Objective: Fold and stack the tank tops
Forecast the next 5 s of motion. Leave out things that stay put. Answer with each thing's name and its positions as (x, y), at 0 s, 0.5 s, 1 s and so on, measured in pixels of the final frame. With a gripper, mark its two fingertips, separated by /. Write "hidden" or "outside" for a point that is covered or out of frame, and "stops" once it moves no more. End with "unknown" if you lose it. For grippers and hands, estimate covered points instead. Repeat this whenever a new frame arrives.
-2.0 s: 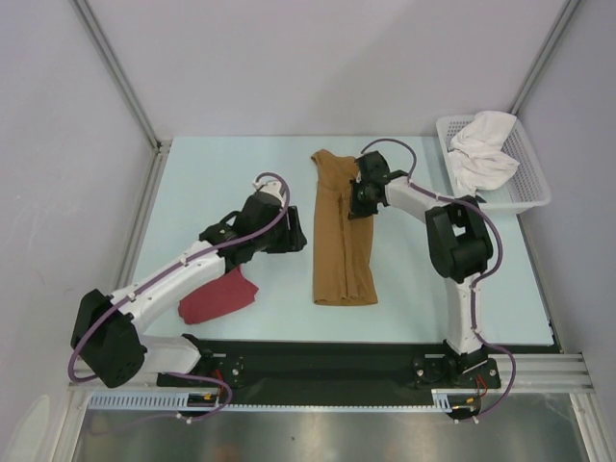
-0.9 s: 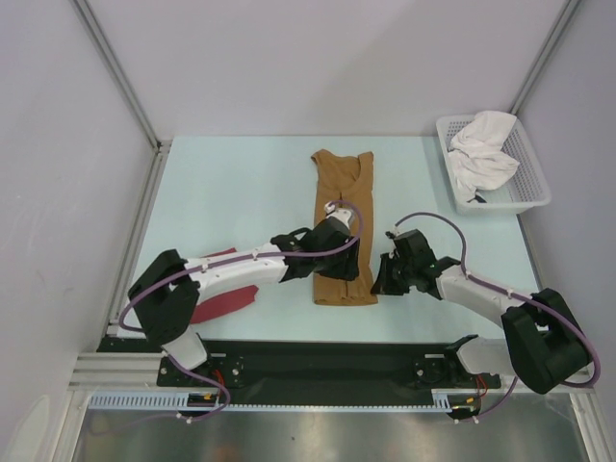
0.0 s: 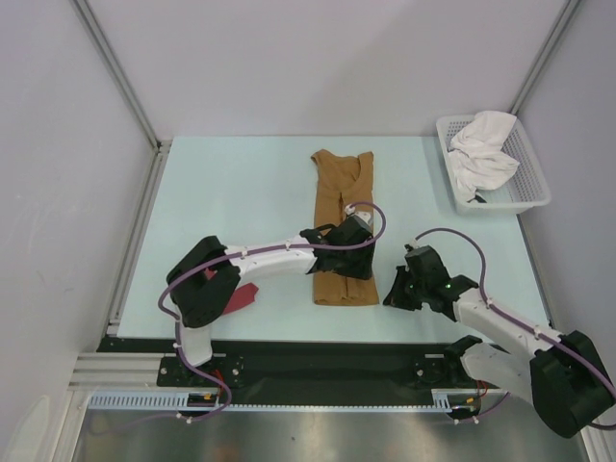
robot's left gripper: (355, 272)/(371, 275) (357, 278)/(369, 279) (349, 279)/(362, 280) (339, 269)/(353, 271) (353, 279)/(359, 281) (349, 288)/(358, 292) (349, 293)/(349, 293) (340, 291)/(343, 291) (340, 287)/(355, 289) (313, 294)/(333, 297) (301, 304)/(321, 306)
robot's right gripper: (384, 303)/(384, 303) (374, 289)/(374, 289) (373, 292)/(373, 292) (379, 294)/(379, 294) (381, 295)/(381, 295) (381, 295)/(381, 295) (381, 295)/(381, 295) (381, 295)/(381, 295) (378, 295)/(386, 298) (377, 297)/(377, 297) (380, 304)/(380, 304)

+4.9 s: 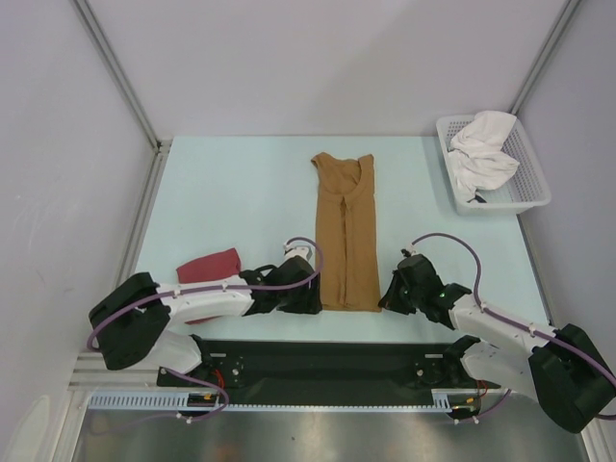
brown tank top: (346, 233) (346, 234) (348, 238) (350, 242) (350, 228) (350, 219) (349, 215) stops
robot's left gripper: (300, 305)/(320, 306) (315, 299)/(333, 299) (325, 304)/(325, 304) (320, 312)/(320, 312) (327, 276)/(327, 276) (327, 232)/(327, 232) (324, 222)/(324, 222) (329, 212)/(329, 212) (313, 214)/(334, 209) (303, 226)/(329, 224) (311, 252)/(331, 252)
robot's right gripper: (380, 304)/(380, 304) (380, 305)/(380, 305) (379, 313)/(379, 313) (380, 304)/(380, 304) (380, 275)/(380, 275) (381, 228)/(381, 228) (377, 212)/(377, 212) (380, 209)/(380, 209) (373, 199)/(388, 205) (376, 237)/(389, 241) (366, 252)/(376, 254)

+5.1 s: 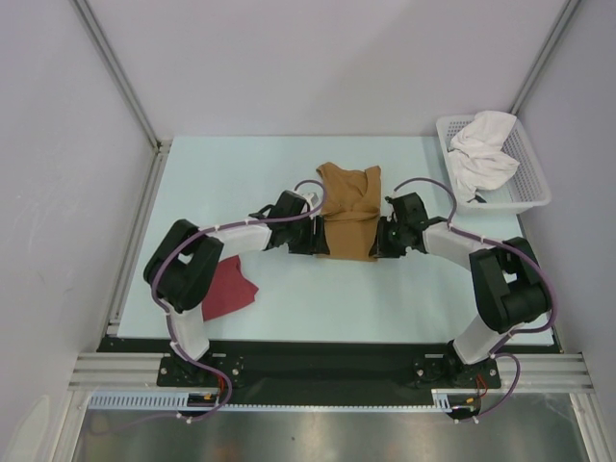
brown tank top: (349, 213) (350, 214) (349, 225) (344, 253) stops
robot's left gripper: (313, 253)/(329, 253) (322, 252)/(325, 252) (320, 269)/(320, 269) (305, 298)/(310, 298) (299, 293)/(310, 294) (326, 291)/(332, 292) (331, 297)/(336, 297) (330, 297)/(334, 298) (316, 297)/(331, 298) (295, 294)/(318, 297) (297, 302)/(315, 304)
robot's right gripper: (370, 254)/(374, 255) (376, 258)/(380, 259) (380, 273)/(380, 273) (380, 299)/(387, 301) (358, 280)/(358, 280) (331, 276)/(331, 276) (332, 278)/(332, 278) (337, 239)/(337, 239) (346, 210)/(351, 212) (370, 278)/(388, 283) (367, 310)/(383, 312)

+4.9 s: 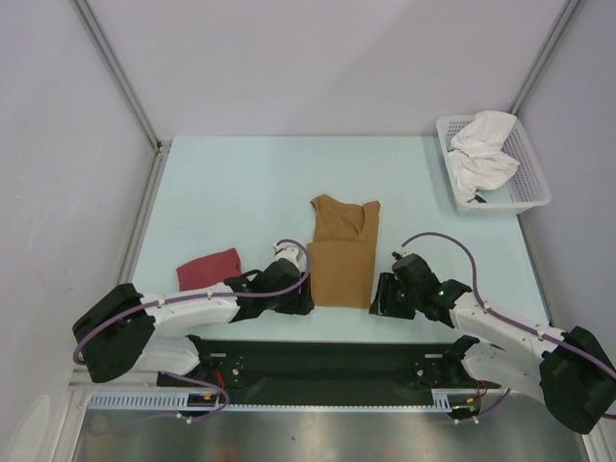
brown tank top: (344, 253) (344, 253) (344, 256) (345, 257) (344, 247) (344, 242) (344, 237) (345, 231) stops
robot's left gripper: (293, 303)/(313, 305) (304, 302)/(315, 303) (311, 307)/(311, 307) (316, 307)/(316, 307) (314, 269)/(314, 269) (312, 234)/(312, 234) (314, 219)/(314, 219) (316, 207)/(318, 207) (293, 218)/(320, 214) (307, 229)/(330, 226) (316, 229)/(331, 226)
robot's right gripper: (371, 310)/(385, 312) (365, 307)/(375, 308) (371, 308)/(371, 308) (374, 297)/(374, 297) (377, 265)/(377, 265) (381, 232)/(381, 232) (379, 212)/(379, 212) (377, 199)/(378, 199) (374, 207)/(392, 215) (365, 221)/(383, 227) (366, 222)/(380, 226)

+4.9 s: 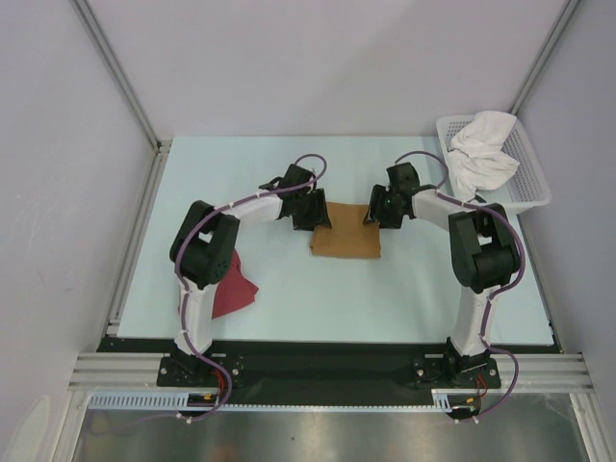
brown tank top: (346, 230) (342, 231) (323, 239) (273, 244) (234, 262) (217, 279) (212, 285) stops
robot's left gripper: (315, 229)/(331, 226) (325, 226)/(325, 226) (310, 227)/(310, 227) (261, 234)/(261, 234) (203, 257)/(203, 257) (187, 281)/(187, 281) (184, 288)/(184, 288) (183, 289)/(184, 287) (179, 293)/(188, 281) (145, 280)/(168, 252) (220, 247)/(247, 233)
robot's right gripper: (366, 222)/(380, 226) (368, 221)/(368, 221) (345, 227)/(345, 227) (302, 225)/(302, 225) (246, 248)/(246, 248) (232, 261)/(232, 261) (227, 267)/(227, 267) (226, 264)/(226, 264) (229, 266)/(233, 266) (228, 261)/(246, 260) (285, 231)/(311, 228)

